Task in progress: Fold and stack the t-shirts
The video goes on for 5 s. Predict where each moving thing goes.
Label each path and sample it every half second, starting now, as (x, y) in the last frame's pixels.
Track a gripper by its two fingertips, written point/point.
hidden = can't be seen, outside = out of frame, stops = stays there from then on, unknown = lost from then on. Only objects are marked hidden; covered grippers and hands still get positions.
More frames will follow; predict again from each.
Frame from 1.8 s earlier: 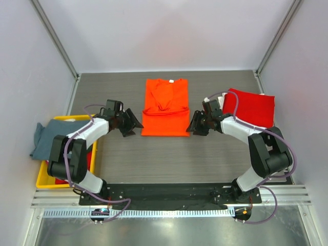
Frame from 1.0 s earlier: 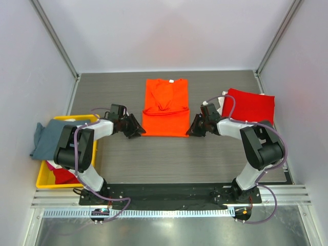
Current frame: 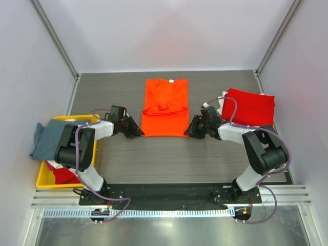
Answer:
orange t-shirt: (166, 109) (167, 110) (168, 114) (168, 121) (167, 127) (167, 125) (169, 125) (169, 120) (165, 111) (162, 110) (163, 117)
robot's left gripper: (143, 135)/(144, 134) (143, 134)/(143, 134) (142, 137)/(143, 137) (144, 140)/(144, 140) (144, 144)/(144, 144) (143, 136)/(143, 136) (144, 127)/(144, 127) (144, 115)/(144, 115) (140, 103)/(140, 102) (133, 109)/(142, 99) (142, 118)/(145, 114)
robot's right gripper: (185, 133)/(189, 135) (188, 136)/(188, 136) (191, 141)/(191, 141) (195, 142)/(196, 142) (199, 143)/(199, 143) (198, 128)/(198, 128) (198, 116)/(198, 116) (193, 104)/(194, 104) (182, 88)/(187, 90) (182, 99)/(190, 102) (183, 115)/(184, 116)

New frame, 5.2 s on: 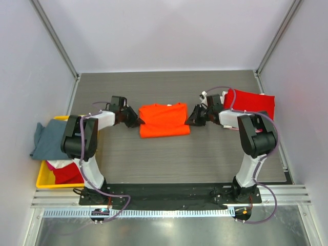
orange t-shirt: (164, 120) (164, 132) (164, 135) (164, 135) (164, 134) (167, 132) (169, 131) (170, 129) (170, 128) (171, 125) (178, 116)
robot's left gripper: (143, 123)/(144, 123) (134, 134)/(143, 127) (135, 126)/(143, 121) (141, 119)/(143, 118) (142, 115)/(142, 115) (146, 113)/(148, 113) (145, 115)/(151, 111) (147, 117)/(152, 114) (150, 116)/(151, 115) (150, 113)/(150, 113) (152, 107)/(152, 107)
robot's right gripper: (185, 123)/(186, 124) (185, 132)/(193, 133) (186, 128)/(193, 128) (184, 125)/(187, 125) (186, 122)/(187, 122) (192, 124)/(193, 124) (191, 122)/(199, 124) (190, 118)/(195, 119) (189, 115)/(190, 116) (192, 113)/(192, 113) (198, 107)/(199, 107)

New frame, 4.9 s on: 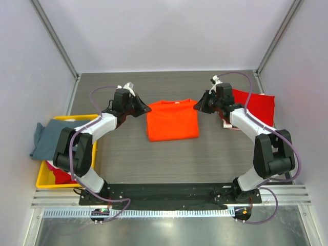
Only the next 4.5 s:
orange t-shirt: (173, 120) (193, 105) (238, 100) (252, 107) (249, 106) stops
robot's left gripper: (150, 109)/(150, 109) (171, 94)/(172, 93) (224, 87)/(224, 87) (234, 90)/(234, 90) (229, 86)/(231, 85) (217, 88)/(228, 83) (190, 77)/(205, 73) (144, 130)/(160, 127) (126, 139)/(142, 138) (123, 143)/(139, 143)
robot's right gripper: (196, 107)/(196, 107) (221, 98)/(222, 98) (274, 94)/(274, 94) (284, 101)/(284, 101) (278, 102)/(278, 103) (276, 90)/(284, 101) (250, 84)/(258, 90) (197, 122)/(209, 124) (191, 136)/(205, 138) (190, 146)/(204, 146)

